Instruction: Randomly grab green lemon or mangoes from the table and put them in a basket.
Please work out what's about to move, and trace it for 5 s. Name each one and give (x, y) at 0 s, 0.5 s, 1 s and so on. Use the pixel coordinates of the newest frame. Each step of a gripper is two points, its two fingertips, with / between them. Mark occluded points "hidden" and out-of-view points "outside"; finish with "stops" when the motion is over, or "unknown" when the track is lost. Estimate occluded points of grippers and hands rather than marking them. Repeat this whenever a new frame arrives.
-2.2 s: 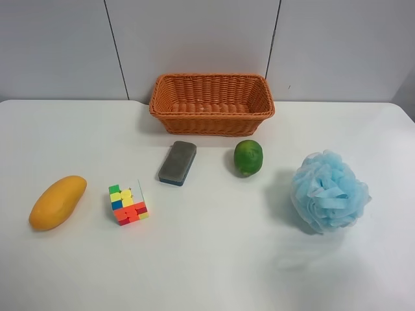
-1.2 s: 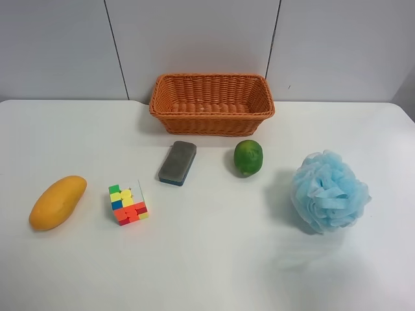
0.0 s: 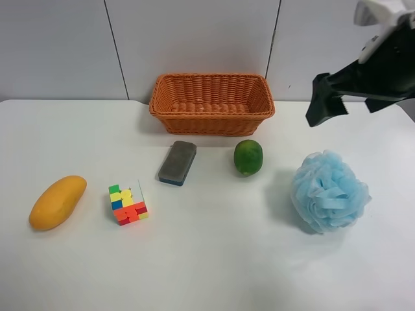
green lemon: (248, 157) (248, 157) (248, 157) (248, 157) (249, 157) (250, 157) (255, 140) (257, 115) (237, 86) (225, 82) (223, 94)
black robot gripper: (311, 126)/(371, 113) (264, 148)/(315, 140) (246, 157)/(293, 150) (236, 163)/(280, 156) (232, 166)/(270, 160) (236, 165)/(265, 160) (240, 148)/(272, 143) (239, 123)/(276, 118) (221, 94)/(256, 89) (211, 89)/(241, 84) (210, 101)/(237, 95)

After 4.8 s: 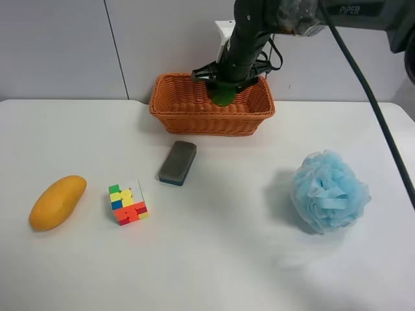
green lemon: (222, 91) (223, 96) (190, 101) (187, 102) (184, 108) stops
black robot gripper: (209, 98)/(237, 93) (211, 103)/(237, 98) (205, 102)/(244, 94) (217, 76)/(264, 66) (252, 44)/(310, 31) (299, 62)/(363, 43) (371, 142)/(414, 123) outside outside outside outside

